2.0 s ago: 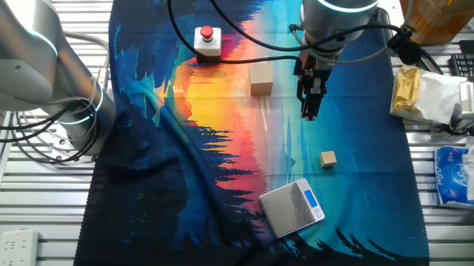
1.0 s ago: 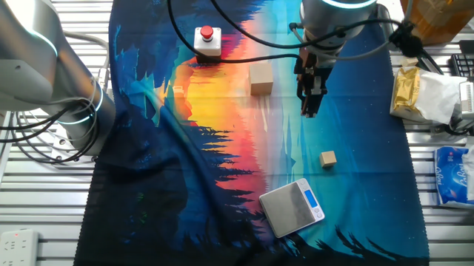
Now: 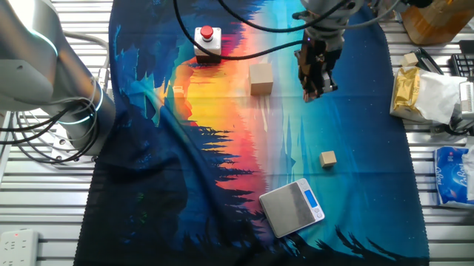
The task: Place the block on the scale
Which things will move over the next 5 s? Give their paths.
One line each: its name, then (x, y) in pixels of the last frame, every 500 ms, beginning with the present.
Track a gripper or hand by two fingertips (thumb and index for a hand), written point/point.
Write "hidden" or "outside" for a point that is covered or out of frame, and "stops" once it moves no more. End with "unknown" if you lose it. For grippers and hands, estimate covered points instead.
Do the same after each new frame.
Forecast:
black robot hand: (301, 81)/(306, 100) (307, 92)/(312, 111) (326, 107)/(332, 124) (333, 126)/(339, 141) (339, 132)/(345, 146) (342, 134)/(348, 148) (343, 137)/(348, 151) (344, 140)/(349, 155) (343, 144)/(349, 160) (341, 142)/(345, 157) (340, 141)/(344, 156)
gripper: (307, 98)/(310, 102) (315, 111)/(315, 111) (339, 123)/(339, 123) (338, 142)/(338, 142) (342, 144)/(342, 144) (351, 142)/(351, 142) (349, 146)/(349, 146) (347, 144)/(349, 148) (341, 138)/(350, 158) (342, 140)/(348, 155) (340, 141)/(347, 155)

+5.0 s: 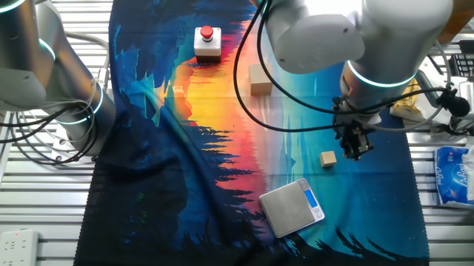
small wooden block: (328, 159) (328, 159) (328, 159) (328, 159) (328, 159) (328, 159) (328, 159) (327, 158) (326, 157) (324, 164) (319, 173)
black robot hand: (340, 141)/(344, 156) (338, 139)/(345, 155) (337, 138)/(345, 155) (335, 140)/(344, 158) (337, 147)/(345, 164) (334, 148)/(341, 168) (332, 149)/(337, 167) (328, 149)/(332, 163) (328, 149)/(331, 163) (326, 156)/(330, 169) (321, 165)/(325, 178)
gripper: (340, 141)/(347, 155) (339, 141)/(347, 155) (341, 141)/(347, 156) (339, 144)/(345, 158) (340, 150)/(347, 164) (335, 152)/(341, 168) (333, 148)/(340, 169) (330, 151)/(334, 165) (331, 153)/(334, 163) (328, 160)/(331, 170) (323, 168)/(327, 178)

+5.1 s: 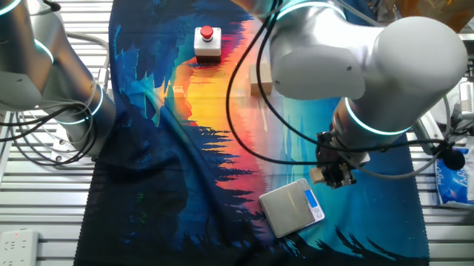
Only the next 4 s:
small wooden block: (318, 175) (313, 179) (309, 186) (306, 193) (300, 196) (295, 197) stops
black robot hand: (320, 166)/(324, 180) (315, 171)/(320, 185) (311, 178)/(316, 192) (308, 185)/(312, 199) (302, 188)/(307, 201) (297, 188)/(302, 202) (295, 188)/(302, 203) (295, 186)/(304, 205) (295, 185)/(305, 207)
gripper: (322, 169)/(326, 180) (317, 174)/(321, 184) (310, 183)/(314, 194) (312, 188)/(316, 198) (305, 190)/(309, 200) (298, 189)/(302, 199) (298, 189)/(301, 200) (296, 184)/(304, 204) (293, 176)/(309, 207)

